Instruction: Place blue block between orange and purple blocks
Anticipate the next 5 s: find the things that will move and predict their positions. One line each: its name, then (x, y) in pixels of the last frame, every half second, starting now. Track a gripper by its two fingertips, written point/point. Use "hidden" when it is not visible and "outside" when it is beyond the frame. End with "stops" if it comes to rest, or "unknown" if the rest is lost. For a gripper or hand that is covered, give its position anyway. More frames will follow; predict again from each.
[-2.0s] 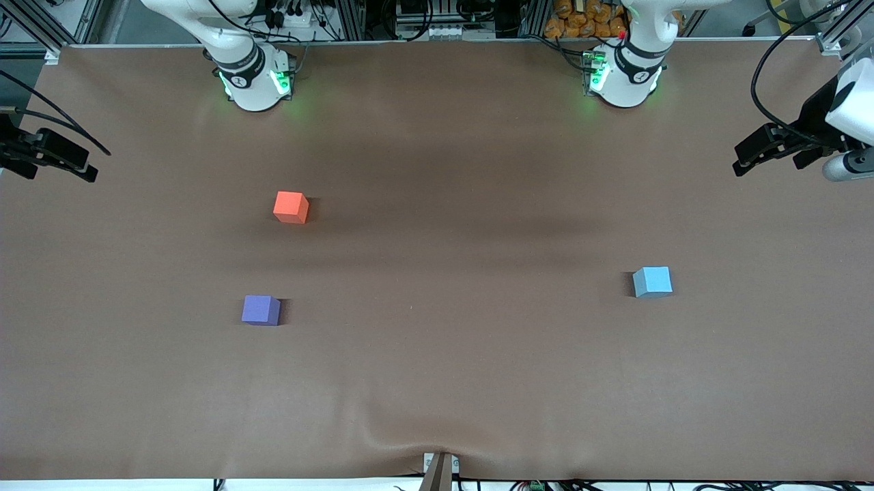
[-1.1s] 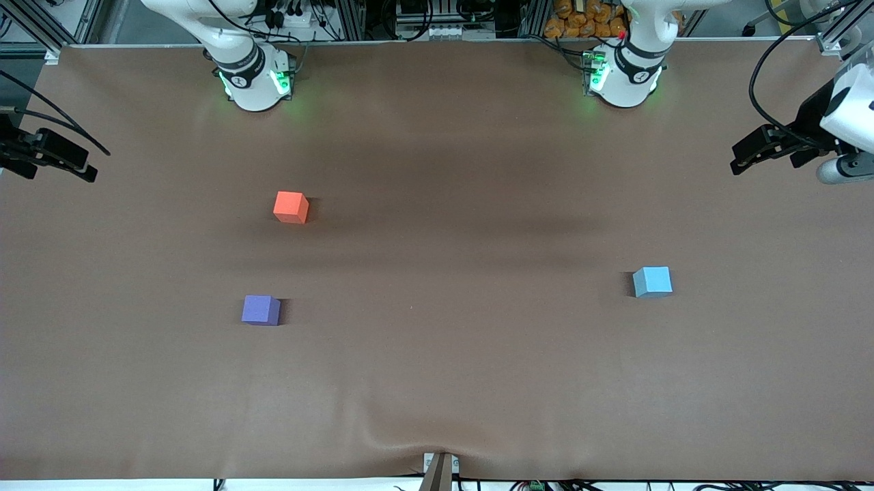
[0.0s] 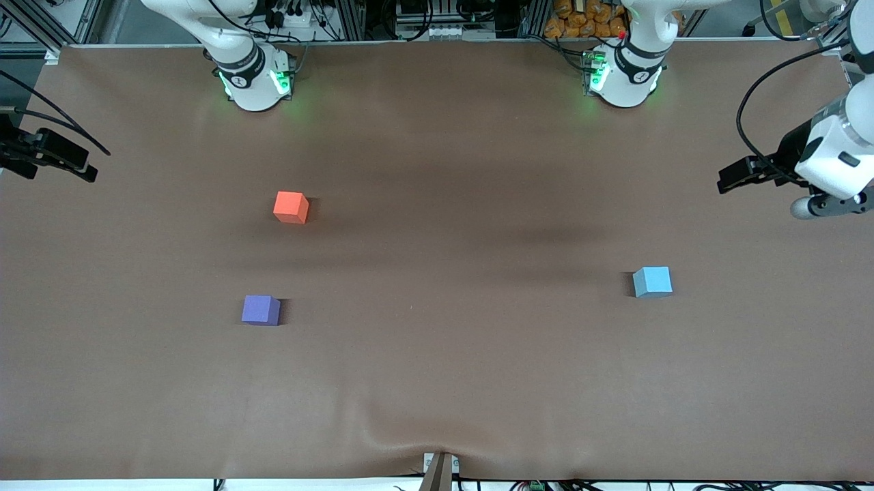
robot's left gripper: (722, 189)/(773, 181) (708, 210)/(756, 202) (689, 231)/(732, 224) (668, 263)/(708, 256) (649, 292)/(686, 286) (643, 303)/(680, 298) (638, 301)/(674, 295) (639, 294)/(674, 290) (637, 289)/(672, 285) (642, 284)/(676, 280) (646, 283)/(666, 281)

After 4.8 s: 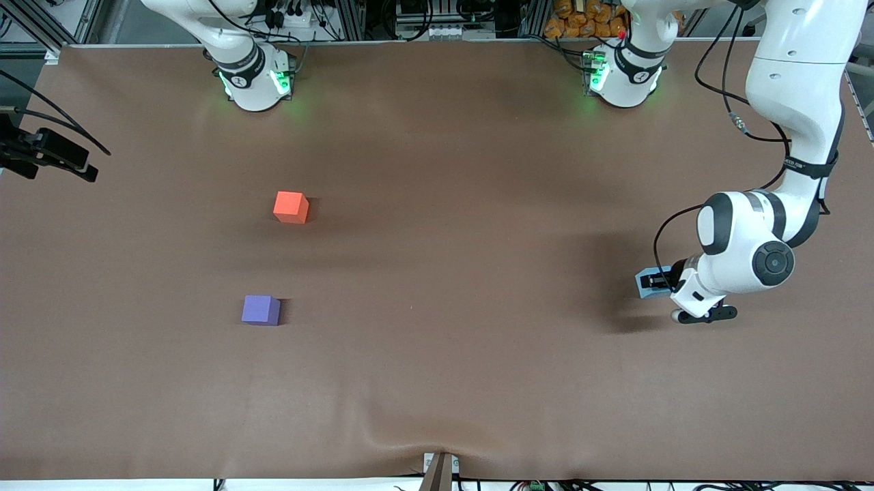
blue block: (654, 282) (607, 278) (518, 264) hidden hidden (388, 251) (388, 251) (388, 251) (388, 251) hidden hidden
robot's left gripper: (644, 283)/(668, 280) (617, 280)/(638, 279) (516, 262)/(537, 262) (410, 245)/(430, 242) (377, 248)/(398, 244) (380, 256)/(417, 249) (489, 220)/(537, 209) (643, 215)/(692, 196) (765, 226)/(816, 204) (817, 209)/(873, 189) (818, 182)/(873, 163)
robot's right gripper: (37, 174)/(93, 176) (37, 174)/(93, 176) (37, 173)/(93, 176) (37, 173)/(93, 176) (37, 173)/(93, 176) (37, 175)/(93, 178) (150, 234)/(195, 228) (278, 276)/(319, 267) (357, 280)/(394, 267) (368, 272)/(402, 257) (376, 255)/(408, 239)

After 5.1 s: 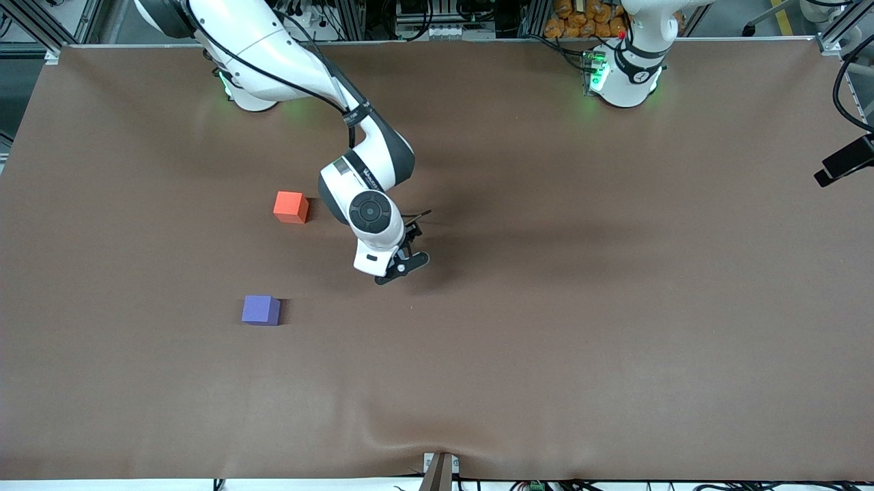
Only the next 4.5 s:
blue block: hidden hidden (303, 266) (271, 256) (275, 253) stops
robot's left gripper: (820, 182)/outside (797, 177)/(857, 167) (761, 173)/(821, 168) (759, 164)/(819, 159) (766, 161)/(826, 154) (765, 152)/(825, 147) (789, 147)/(843, 139) (753, 166)/(806, 161) (747, 161)/(806, 157) (758, 153)/(818, 148)
robot's right gripper: (376, 255)/(408, 239) (373, 254)/(392, 246) (274, 264)/(297, 261) (260, 252)/(280, 252) (262, 251)/(282, 252) (267, 250)/(286, 251) (252, 249)/(285, 251) (171, 261)/(217, 263) (76, 239)/(126, 243) (46, 169)/(102, 172)

